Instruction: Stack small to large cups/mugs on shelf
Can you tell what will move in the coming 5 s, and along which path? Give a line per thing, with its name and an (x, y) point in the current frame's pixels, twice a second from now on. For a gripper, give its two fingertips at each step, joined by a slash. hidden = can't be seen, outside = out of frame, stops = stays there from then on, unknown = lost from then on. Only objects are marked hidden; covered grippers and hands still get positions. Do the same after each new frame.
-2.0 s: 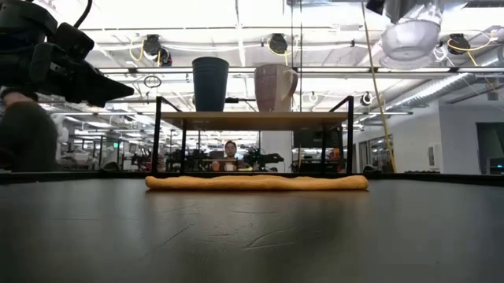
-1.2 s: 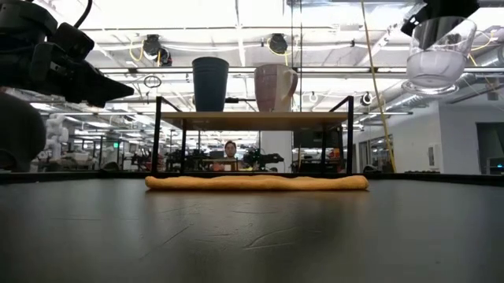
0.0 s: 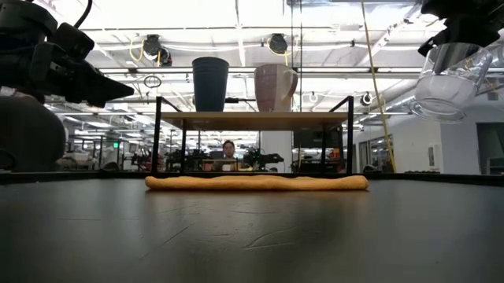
clear glass mug: (450, 82) (424, 69) (389, 69) (358, 67) (338, 58) (326, 57) (320, 62) (316, 73) (316, 82) (318, 87) (317, 91)
right gripper: (436, 73)/(432, 71) (417, 60)/(413, 58) (387, 57)/(385, 55) (360, 53)/(357, 51) (340, 45)/(337, 42) (329, 43)/(326, 41) (321, 50)/(319, 48) (314, 62)/(312, 60) (313, 71)/(311, 69) (314, 76)/(311, 75) (311, 83)/(309, 81)

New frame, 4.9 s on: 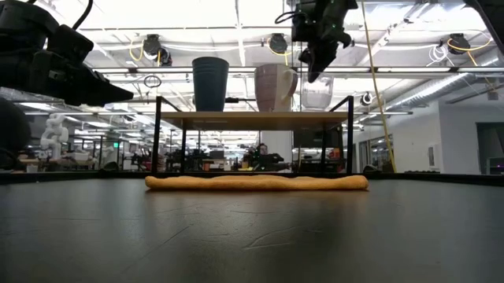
right gripper: (311, 83)/(309, 81) (310, 84)/(308, 82) (306, 87)/(303, 85) (303, 89)/(301, 87) (303, 90)/(301, 88) (306, 84)/(303, 83) (305, 83)/(302, 81) (304, 84)/(302, 83) (302, 88)/(300, 86) stops

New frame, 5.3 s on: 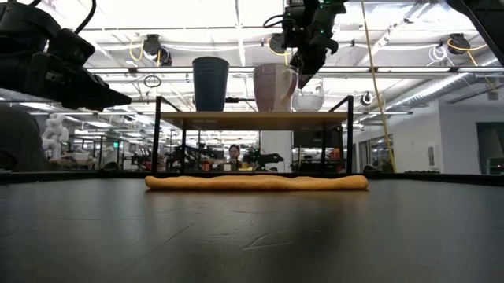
right gripper: (301, 89)/(298, 87) (301, 89)/(298, 88) (301, 90)/(299, 89) (303, 93)/(300, 91) (303, 93)/(300, 91) (303, 87)/(300, 86) (310, 75)/(306, 74) (318, 31)/(315, 29) (363, 7)/(361, 5) (385, 25)/(383, 24) (369, 52)/(369, 53)

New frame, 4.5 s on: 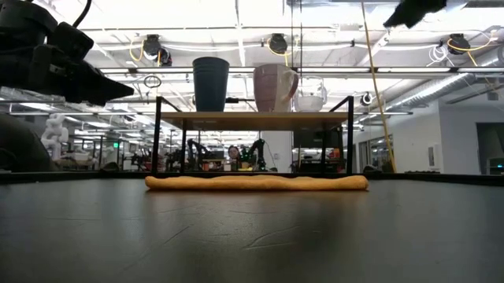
left gripper: (133, 90)/(133, 93) (133, 90)/(133, 93) (133, 90)/(133, 93) (133, 90)/(133, 93) (133, 89)/(133, 92) (134, 87)/(134, 91) (133, 84)/(133, 88) (120, 59)/(120, 62) (112, 51)/(112, 55) (113, 66)/(113, 69) (114, 68)/(114, 72)
right gripper: (385, 25)/(383, 24) (369, 52)/(369, 53) (360, 72)/(360, 75) (358, 84)/(358, 86) (366, 74)/(366, 77) (376, 66)/(376, 70) (391, 52)/(391, 56) (405, 40)/(405, 44) (415, 40)/(415, 44) (424, 36)/(424, 40) (436, 5)/(436, 9)

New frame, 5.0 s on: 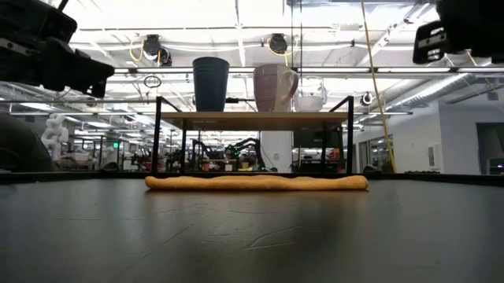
left gripper: (114, 68)/(114, 72) (118, 69)/(118, 73) (121, 68)/(121, 72) (121, 65)/(121, 69) (122, 63)/(122, 66) (122, 45)/(122, 48) (103, 29)/(103, 33) (95, 28)/(95, 31) (100, 35)/(100, 39) (102, 42)/(102, 46) (104, 48)/(104, 52)
right gripper: (436, 5)/(436, 9) (407, 16)/(407, 20) (389, 24)/(389, 27) (387, 26)/(387, 29) (385, 27)/(385, 30) (390, 22)/(390, 26) (409, 26)/(409, 30) (419, 24)/(419, 28) stops

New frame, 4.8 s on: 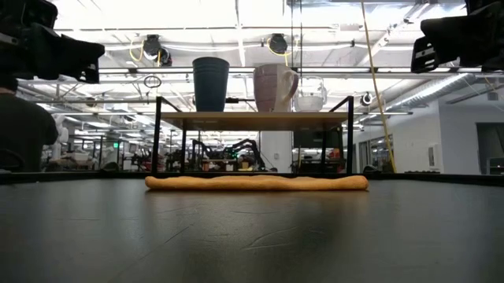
right gripper: (421, 23)/(421, 28) (421, 22)/(421, 27) (421, 21)/(421, 26) (421, 31)/(421, 36) (421, 41)/(421, 46) stops

